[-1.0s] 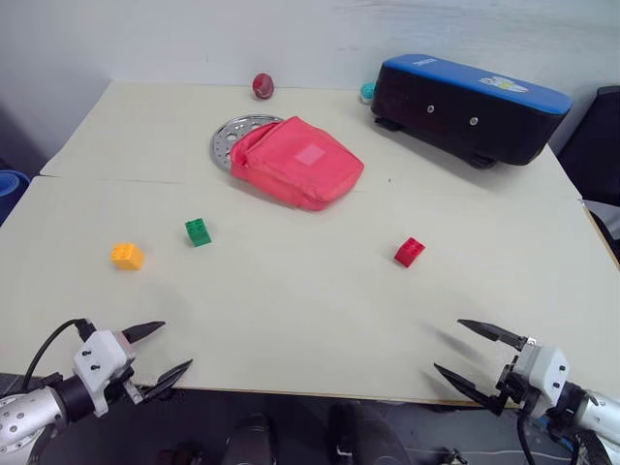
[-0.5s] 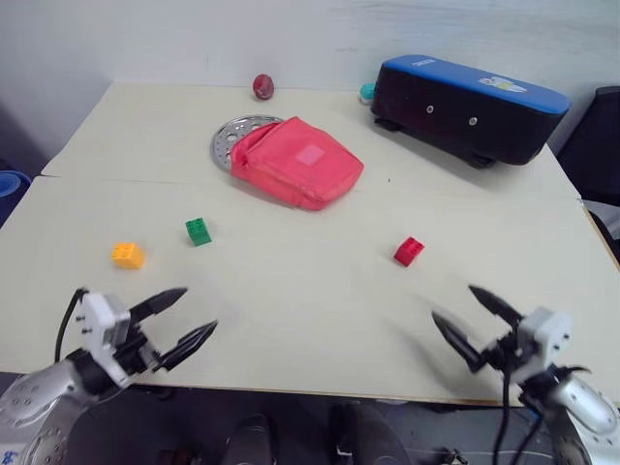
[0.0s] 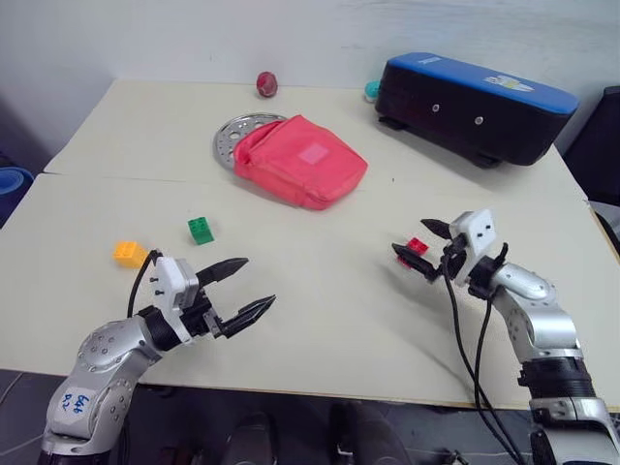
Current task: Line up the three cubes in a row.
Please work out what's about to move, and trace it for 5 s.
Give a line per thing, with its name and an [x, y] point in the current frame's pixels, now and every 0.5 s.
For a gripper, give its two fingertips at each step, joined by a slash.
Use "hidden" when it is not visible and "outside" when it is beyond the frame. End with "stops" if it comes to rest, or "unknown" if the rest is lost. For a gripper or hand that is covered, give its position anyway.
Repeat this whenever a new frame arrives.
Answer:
red toy brick: [413, 253] [386, 282] [354, 319] [355, 323] [356, 324] [356, 324] [361, 325] stops
green toy brick: [201, 231] [201, 231] [201, 231] [197, 231] [197, 232] [199, 232] [205, 229] hidden hidden [305, 317] [309, 323]
left gripper: [249, 260]/[276, 296] [249, 267]/[274, 305] [246, 277]/[268, 316] [253, 298]/[267, 348] [197, 274]/[225, 302] [131, 238]/[178, 232] [184, 213]/[230, 207] [201, 222]/[229, 217] [259, 270]/[272, 283] [318, 308]/[317, 332] [322, 314]/[320, 337]
right gripper: [420, 221]/[391, 244] [386, 262]/[369, 287] [347, 306]/[342, 332] [348, 300]/[347, 342] [376, 273]/[368, 321] [417, 258]/[397, 304] [405, 253]/[387, 299] [399, 251]/[380, 296] [427, 271]/[406, 319] [449, 290]/[428, 338] [444, 294]/[421, 345]

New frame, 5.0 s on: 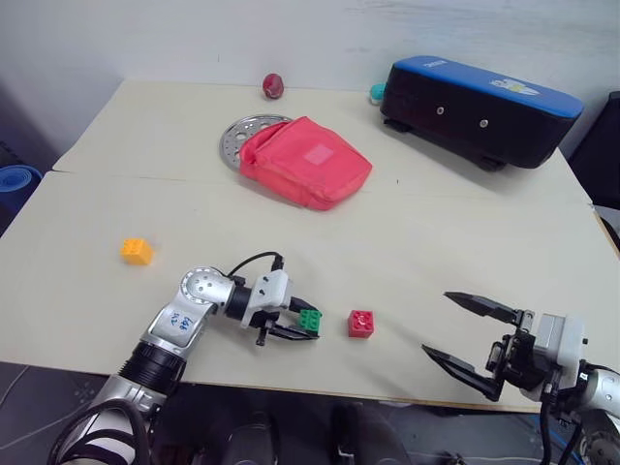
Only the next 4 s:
yellow toy brick: [137, 251] [137, 251] [134, 253] [140, 249] [128, 255] [139, 245] [236, 303] [242, 316] [246, 317]
left gripper: [322, 314]/[320, 337] [312, 303]/[310, 347] [129, 319]/[167, 337] [52, 301]/[106, 294] [105, 245]/[159, 243] [129, 245]/[156, 246] [240, 291]/[242, 318] [249, 305]/[247, 330] [253, 305]/[251, 331]
right gripper: [444, 294]/[421, 345] [420, 287]/[406, 342] [409, 265]/[394, 319] [380, 254]/[367, 309] [381, 258]/[367, 311] [405, 286]/[391, 338] [449, 318]/[441, 375] [451, 333]/[444, 396] [446, 326]/[437, 387]

